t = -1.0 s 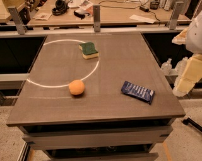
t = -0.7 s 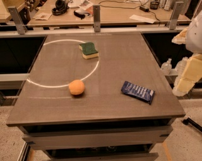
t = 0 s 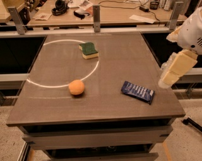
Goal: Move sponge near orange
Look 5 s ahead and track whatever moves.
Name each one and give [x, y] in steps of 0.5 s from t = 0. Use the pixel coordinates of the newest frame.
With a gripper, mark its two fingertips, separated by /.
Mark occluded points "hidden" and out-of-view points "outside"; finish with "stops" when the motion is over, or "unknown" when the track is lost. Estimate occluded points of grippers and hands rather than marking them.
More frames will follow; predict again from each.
robot gripper with cream fingers: [161, 86]/[167, 38] [154, 80]/[167, 33] [147, 74]/[166, 29] [145, 72]/[166, 27] [135, 68]/[158, 27] [122, 62]/[146, 29] [108, 59]/[132, 29] [97, 57]/[120, 29] [92, 55]/[114, 29] [89, 57]/[111, 31] [84, 59]/[105, 35]

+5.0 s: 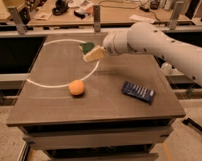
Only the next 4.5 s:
green and yellow sponge: [89, 51] [89, 51] [89, 51] [89, 50] [89, 50] [89, 48] [92, 43] [96, 36] [98, 42] [99, 60]
robot gripper with cream fingers: [84, 59]/[105, 35] [81, 58]/[100, 35] [79, 56]/[97, 35] [78, 56]/[94, 39] [82, 54]/[90, 45] [83, 52]/[89, 44] [87, 48]/[91, 40] [92, 42]/[96, 34] [97, 49]/[98, 40] [97, 66]/[98, 57]

